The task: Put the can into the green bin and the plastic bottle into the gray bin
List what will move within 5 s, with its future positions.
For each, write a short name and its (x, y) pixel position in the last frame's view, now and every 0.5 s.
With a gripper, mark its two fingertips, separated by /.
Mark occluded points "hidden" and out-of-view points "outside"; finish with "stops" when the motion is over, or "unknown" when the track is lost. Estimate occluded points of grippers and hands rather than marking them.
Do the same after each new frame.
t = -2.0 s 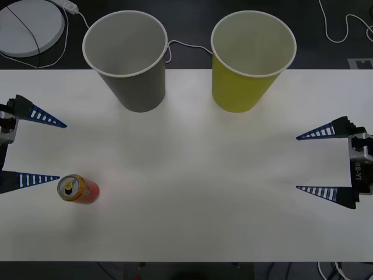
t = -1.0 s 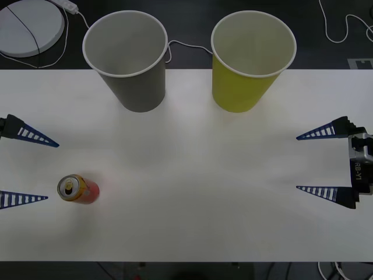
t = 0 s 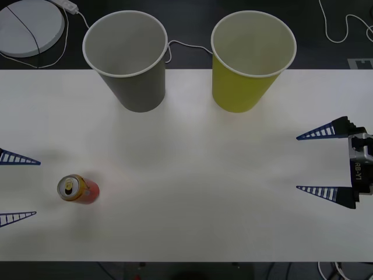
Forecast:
red and orange soda can: (78, 189) (78, 189) (78, 189) (78, 189) (78, 189) (78, 189) (78, 188) (78, 186) (73, 180) (59, 166) (48, 150)
robot's left gripper: (35, 212)/(40, 166) (40, 216)/(40, 173) (52, 218)/(48, 177) (69, 214)/(61, 176) (82, 210)/(71, 174) (93, 204)/(82, 170) (95, 199)/(86, 173) (94, 190)/(92, 182) (88, 184)/(86, 176) (73, 172)/(72, 164) (61, 158)/(60, 149)

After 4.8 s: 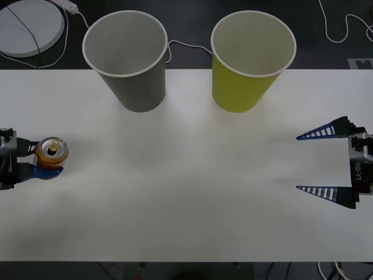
red and orange soda can: (51, 158) (45, 139) (52, 126) (90, 94) (147, 62) (198, 37) (245, 15) (261, 9) (264, 16) (252, 52) (241, 83)
robot's left gripper: (64, 164)/(63, 155) (57, 146)/(55, 137) (64, 136)/(62, 126) (96, 113)/(95, 103) (150, 79)/(147, 69) (204, 50)/(200, 41) (246, 27)/(240, 19) (268, 17)/(261, 9) (271, 23)/(260, 11) (285, 28)/outside (249, 27)/outside

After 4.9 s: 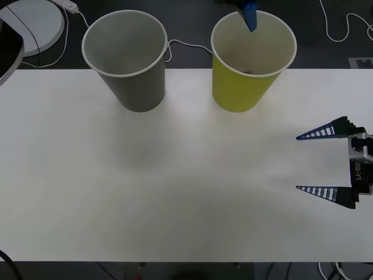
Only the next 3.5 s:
robot's left gripper: (256, 26)/outside (207, 40)/(189, 6) (159, 66)/(146, 30) (108, 99)/(100, 59) (77, 136)/(74, 92) (63, 159)/(66, 114) (56, 174)/(63, 128) (54, 176)/(62, 130)

